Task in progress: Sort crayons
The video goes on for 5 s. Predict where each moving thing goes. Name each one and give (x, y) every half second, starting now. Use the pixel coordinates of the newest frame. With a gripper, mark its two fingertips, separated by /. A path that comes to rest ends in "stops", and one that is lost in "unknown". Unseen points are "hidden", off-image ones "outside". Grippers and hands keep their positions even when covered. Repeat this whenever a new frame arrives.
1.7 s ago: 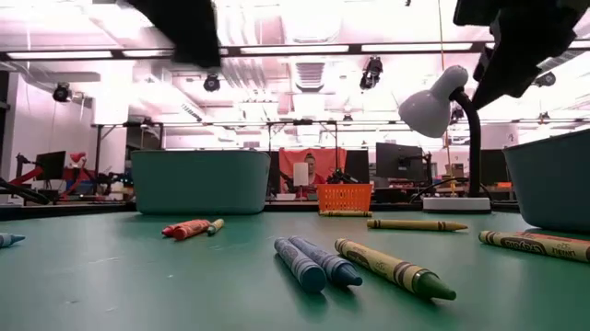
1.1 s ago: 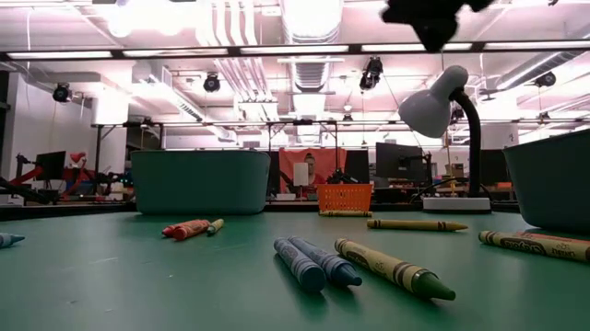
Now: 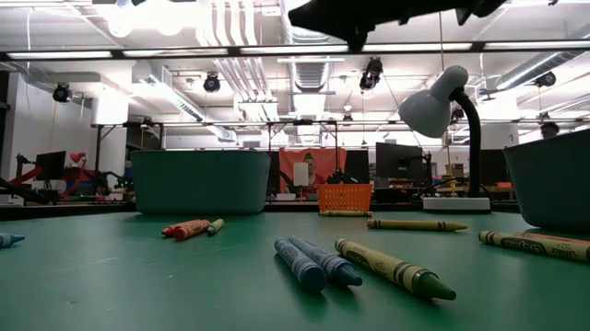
orange crayon: hidden hidden hidden hidden hidden (292, 58) (340, 146) (338, 171) (343, 211) stops
robot's left gripper: outside outside outside outside outside (206, 23)/(217, 17) (206, 24)/(216, 18) (206, 26)/(216, 18) (212, 12)/(221, 5) (245, 37)/(251, 29) (200, 67)/(205, 63)
robot's right gripper: (290, 19)/(291, 22) outside outside outside outside (294, 72)/(294, 72) (341, 152)/(341, 152) (333, 151)/(344, 152) (323, 98)/(331, 105) (353, 94)/(357, 104) (402, 167)/(406, 172)

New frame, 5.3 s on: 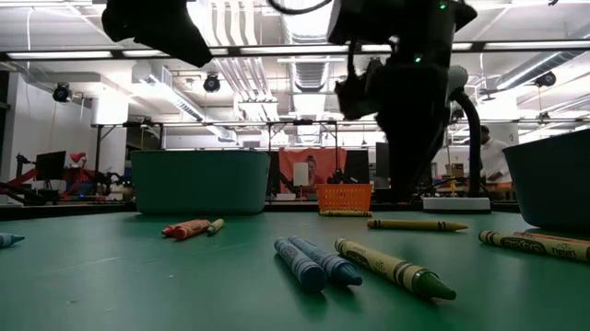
yellow crayon: (418, 225) (419, 224) (415, 224) (323, 120) (265, 58) (263, 61) (263, 57) (261, 48) hidden hidden hidden
robot's left gripper: (203, 64)/(208, 61) (211, 56)/(217, 52) (232, 26)/(231, 18) (240, 15)/(241, 4) (238, 40)/(244, 23) (260, 40)/(266, 27) (268, 29)/(269, 28) (248, 8)/(248, 8) (8, 50)/(9, 49) outside outside
robot's right gripper: (400, 195)/(404, 197) (404, 229)/(405, 226) (394, 232)/(394, 231) (286, 107)/(286, 107) (259, 49)/(259, 50) (258, 43)/(258, 44) (259, 45)/(259, 45) (265, 35)/(265, 48) (269, 55)/(271, 66) (269, 58)/(272, 68) (281, 88)/(287, 95)

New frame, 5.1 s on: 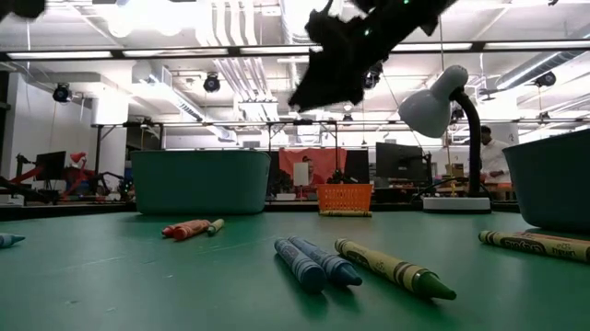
robot's left gripper: outside (97, 53)/(99, 49) outside outside outside outside outside outside outside outside outside
robot's right gripper: (291, 104)/(298, 110) (359, 173)/(365, 173) (359, 180)/(366, 179) (353, 178)/(361, 177) (353, 178)/(359, 177) (350, 177)/(357, 177) stops

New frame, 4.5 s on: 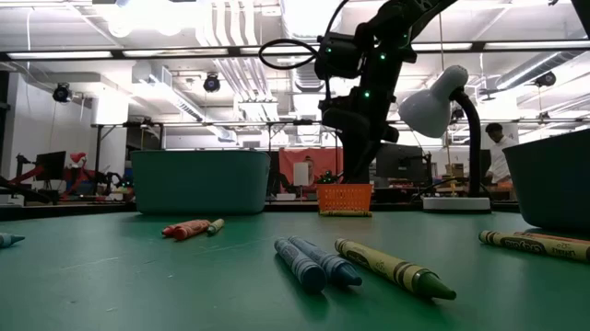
robot's left gripper: outside outside outside outside outside outside outside outside outside (77, 21)/(77, 21) (128, 43)/(128, 43)
robot's right gripper: (348, 176)/(355, 176) (348, 176)/(355, 176) (348, 176)/(354, 176) (344, 175)/(350, 175) (343, 174)/(349, 174) (343, 174)/(349, 174) (341, 174)/(348, 174) (336, 172)/(342, 172) (344, 172)/(350, 172) (356, 187)/(355, 186) (362, 217)/(363, 215)

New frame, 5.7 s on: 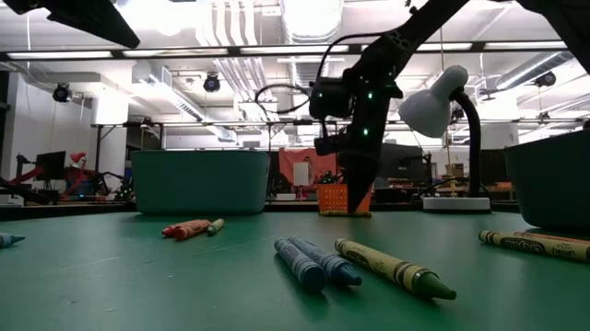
yellow crayon: (346, 213) (343, 205) (339, 190) (302, 92) (271, 36) (247, 12) (237, 5) (237, 10) (193, 15) (129, 15) hidden
robot's left gripper: (137, 44)/(137, 44) (146, 38)/(146, 38) (167, 2)/(167, 2) outside outside outside outside outside outside (10, 60)/(10, 59) outside
robot's right gripper: (352, 210)/(353, 208) (353, 220)/(353, 219) (348, 192)/(348, 192) (303, 111)/(303, 111) (273, 35)/(273, 35) (242, 5)/(242, 6) (239, 8)/(239, 8) (238, 20)/(238, 20) (253, 28)/(252, 41) (261, 33)/(259, 50) (261, 34)/(259, 50)

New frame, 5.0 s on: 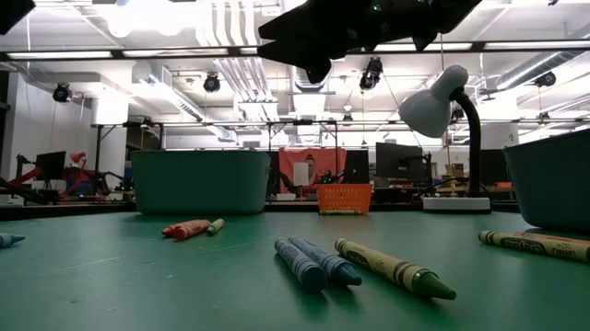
robot's left gripper: outside outside (29, 63)/(26, 61) (154, 44)/(154, 43) (171, 104)/(171, 106) (183, 73)/(182, 76) (171, 40)/(172, 40) (173, 21)/(174, 22) stops
robot's right gripper: (261, 34)/(259, 50) (264, 48)/(264, 65) (299, 99)/(303, 108) (369, 139)/(370, 143) (438, 113)/(438, 124) (484, 60)/(491, 77) (559, 71)/(565, 85) (584, 94)/(588, 101) (582, 148)/(561, 153) (537, 148)/(496, 148) (578, 219)/(514, 213)

